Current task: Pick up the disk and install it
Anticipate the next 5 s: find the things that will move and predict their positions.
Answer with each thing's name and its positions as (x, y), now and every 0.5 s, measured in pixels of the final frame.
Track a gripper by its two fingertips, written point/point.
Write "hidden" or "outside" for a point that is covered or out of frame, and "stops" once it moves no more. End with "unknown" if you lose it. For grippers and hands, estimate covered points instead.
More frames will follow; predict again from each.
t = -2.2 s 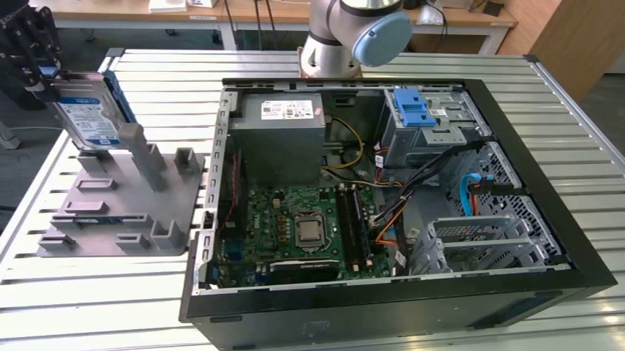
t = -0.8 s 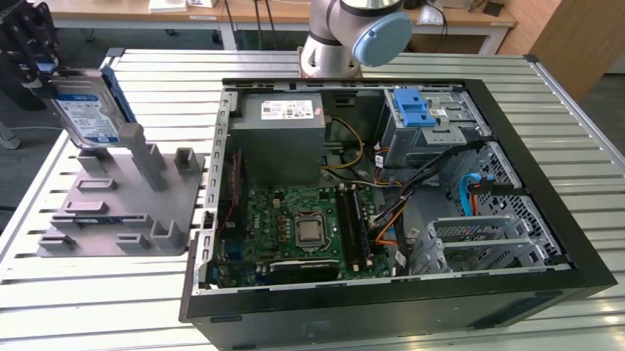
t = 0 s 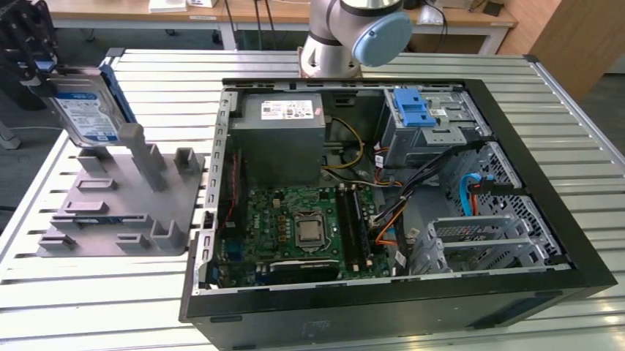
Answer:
hard disk in blue caddy: (89, 106) (88, 106) (88, 105) (87, 103) (86, 102) (84, 100) (82, 97) (78, 90) (73, 82) (68, 74) (63, 65)
black robot gripper: (46, 93)/(50, 85) (45, 92)/(49, 84) (44, 91)/(48, 83) (43, 90)/(47, 82) (42, 88)/(46, 80) (40, 85)/(44, 78) (37, 82)/(41, 74) (32, 75)/(35, 67) (26, 67)/(30, 59) (19, 58)/(23, 50) (12, 47)/(16, 40)

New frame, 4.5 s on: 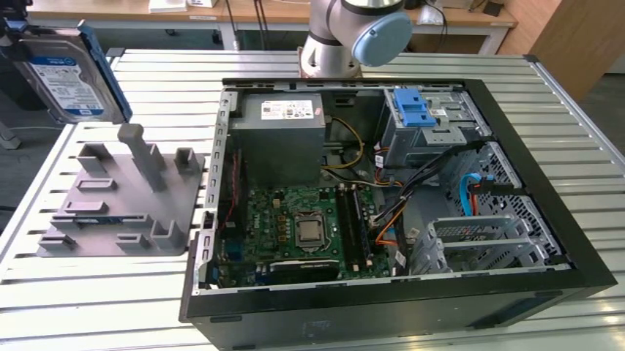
hard disk in blue caddy: (68, 74) (63, 65) (57, 55) (50, 46) (44, 36) (39, 28) (34, 20) (32, 16) (30, 16) (28, 18) (33, 18)
black robot gripper: (19, 58)/(23, 50) (12, 47)/(16, 40) (4, 37)/(8, 29) outside outside outside outside outside outside outside outside

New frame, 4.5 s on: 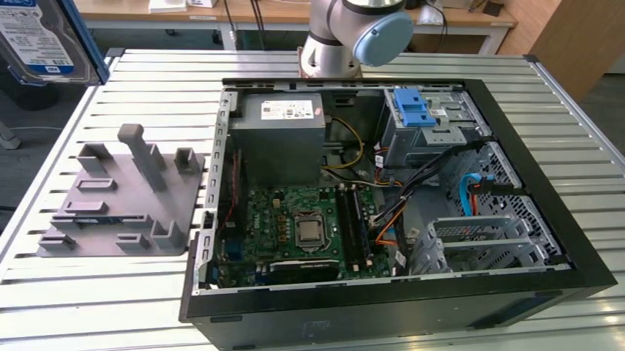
hard disk in blue caddy: (28, 18) (33, 18) (39, 18) (44, 19) (49, 19) (52, 20) (54, 20) (57, 20) (59, 20) (63, 20) (67, 20)

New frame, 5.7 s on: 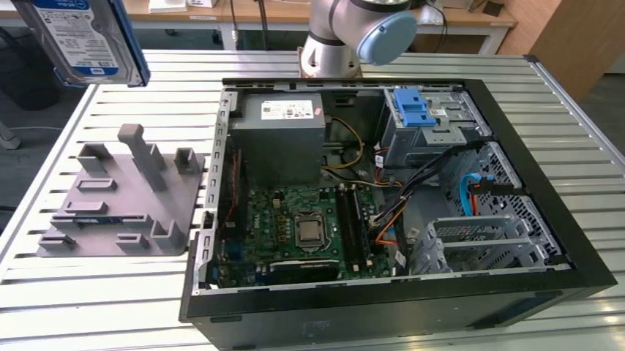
hard disk in blue caddy: (74, 21) (75, 26) (78, 29) (85, 32) (96, 35) (106, 37) (110, 40) (112, 43) (111, 46) (111, 49) (109, 54)
black robot gripper: (22, 3)/(25, 0) (22, 5)/(25, 1) (25, 8)/(29, 1) (33, 10)/(37, 2) (44, 12)/(48, 4) (55, 14)/(59, 6) (59, 17)/(63, 9) (61, 20)/(65, 12) (59, 23)/(63, 15) (57, 27)/(61, 18) (54, 31)/(58, 22)

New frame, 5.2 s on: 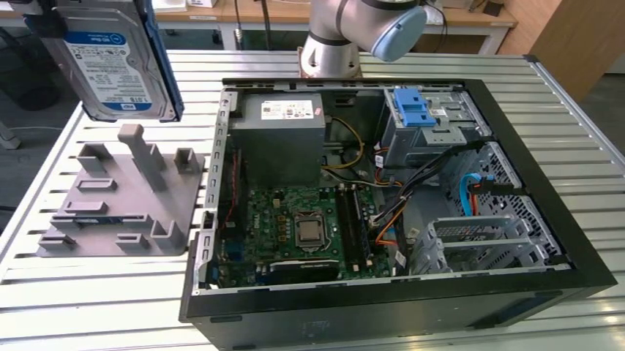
hard disk in blue caddy: (106, 59) (109, 65) (123, 67) (144, 67) (165, 68) (182, 68) (185, 69) (186, 69) (186, 69) (197, 70) (210, 71)
black robot gripper: (51, 35)/(55, 26) (52, 41)/(56, 33) (69, 44)/(73, 35) (91, 45)/(95, 36) (114, 46)/(118, 37) (135, 47)/(138, 38) (138, 47)/(141, 39) (139, 48)/(142, 39) (139, 48)/(142, 39) (151, 48)/(154, 39) (166, 50)/(169, 41)

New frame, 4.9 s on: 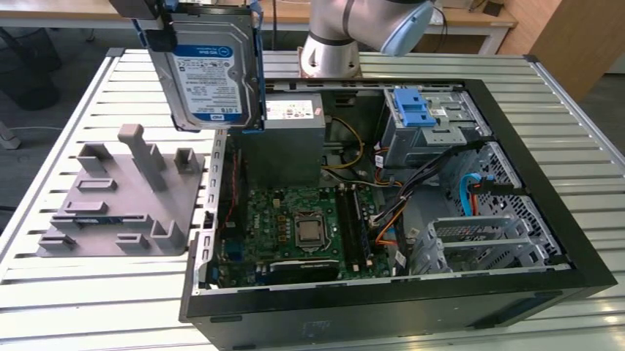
hard disk in blue caddy: (208, 70) (217, 74) (227, 78) (236, 82) (254, 84) (278, 85) (284, 85) (287, 85) (291, 85) (295, 85) (304, 85)
black robot gripper: (164, 49)/(167, 40) (174, 53)/(177, 44) (184, 57)/(187, 48) (193, 62)/(196, 52) (214, 64)/(216, 54) (241, 64)/(242, 55) (248, 64)/(249, 55) (251, 64)/(252, 55) (255, 65)/(256, 55) (258, 65)/(259, 55) (269, 66)/(270, 56)

